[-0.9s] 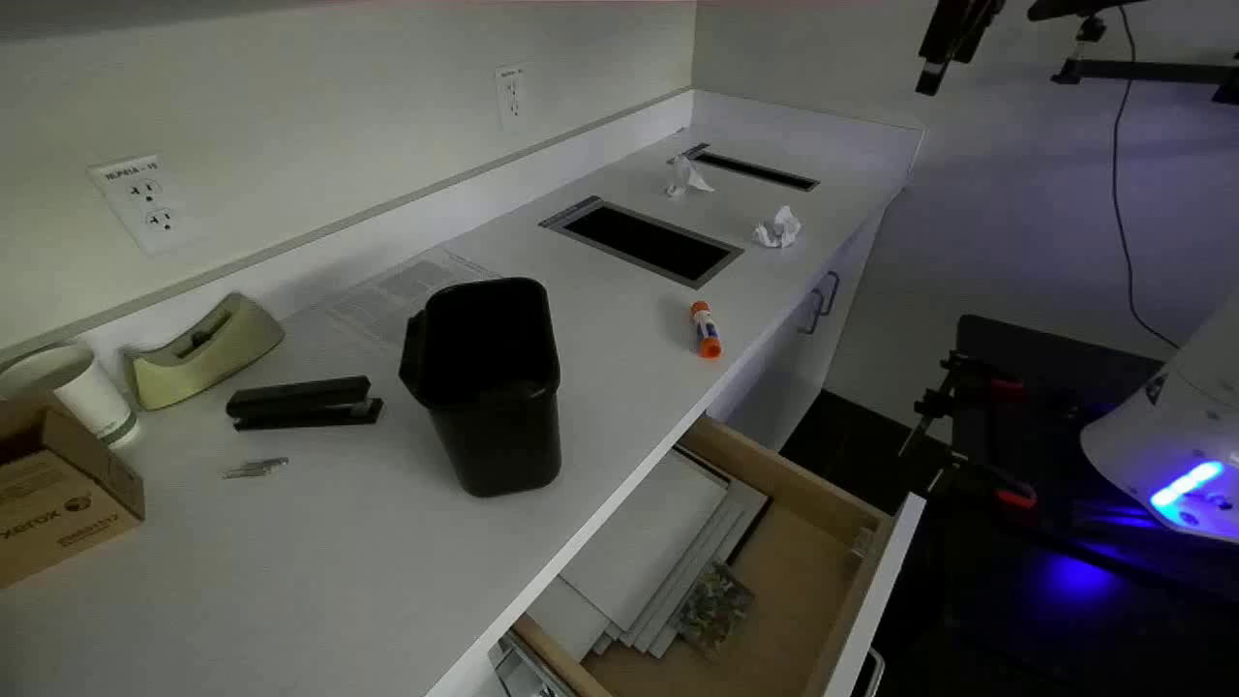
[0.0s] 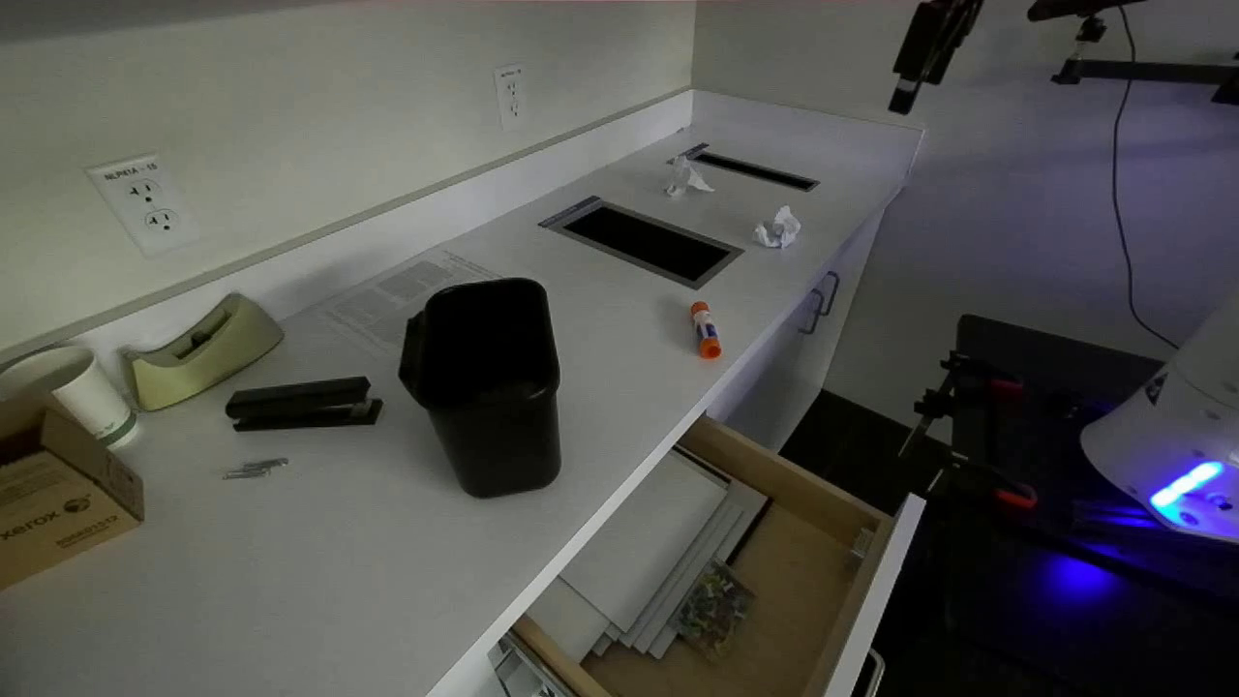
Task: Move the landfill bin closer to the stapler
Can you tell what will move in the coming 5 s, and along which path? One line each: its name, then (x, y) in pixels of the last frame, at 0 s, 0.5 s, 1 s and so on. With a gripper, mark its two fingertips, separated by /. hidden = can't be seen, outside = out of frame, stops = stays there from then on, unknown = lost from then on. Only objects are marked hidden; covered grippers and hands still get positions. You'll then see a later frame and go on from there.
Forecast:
black landfill bin: (486, 383) (486, 383) (486, 383) (486, 383) (486, 383) (486, 383) (486, 383) (485, 384) (472, 386) (458, 375) (466, 348)
gripper: (923, 84)/(895, 112) (820, 154)/(788, 181) (748, 199)/(706, 228) (743, 206)/(697, 232) (675, 261)/(608, 283) (639, 276)/(570, 296) (618, 293)/(545, 311) (571, 326)/(506, 343) (525, 342)/(502, 347) (508, 331)/(503, 332) (526, 311)/(520, 311)

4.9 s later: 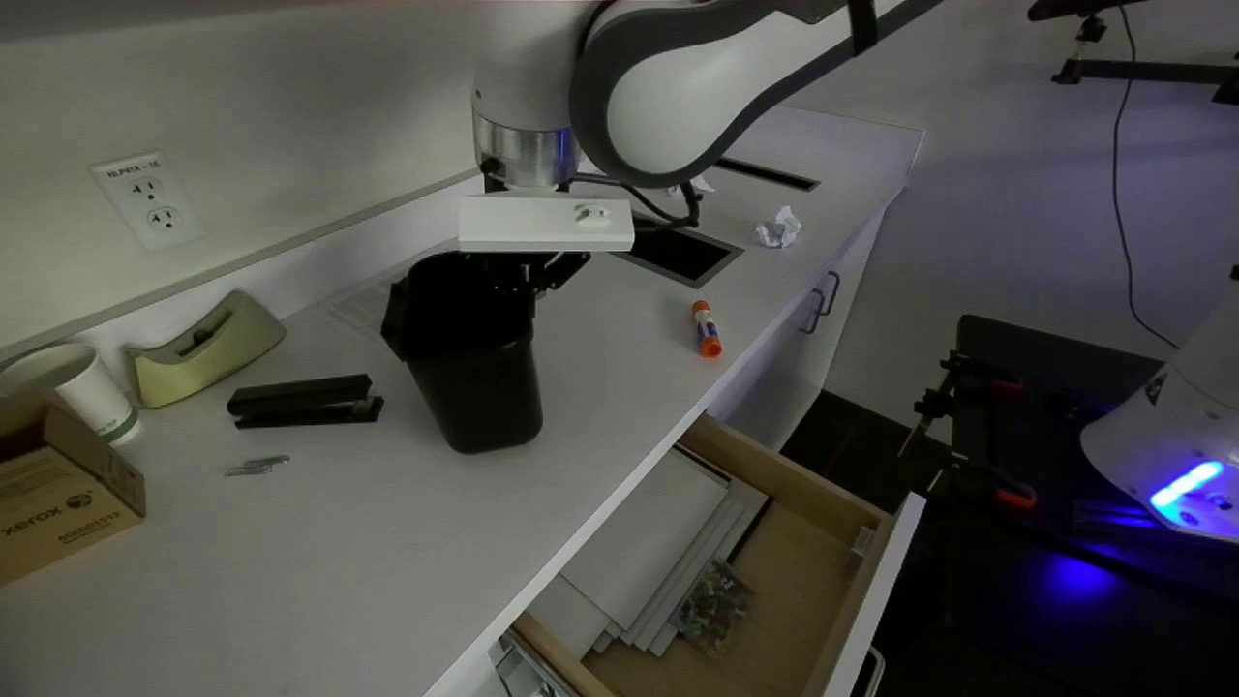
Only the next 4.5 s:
black landfill bin: (467, 348) (461, 347) (443, 325) (426, 304) (429, 309) stops
gripper: (527, 311)/(521, 311) (525, 313)/(519, 313) (502, 306)/(497, 304) (482, 291)/(478, 289) (471, 295)/(468, 292) (480, 299)/(476, 297) (497, 316)/(475, 302) (494, 316)/(442, 282) (476, 248)/(414, 205) (499, 196)/(431, 149)

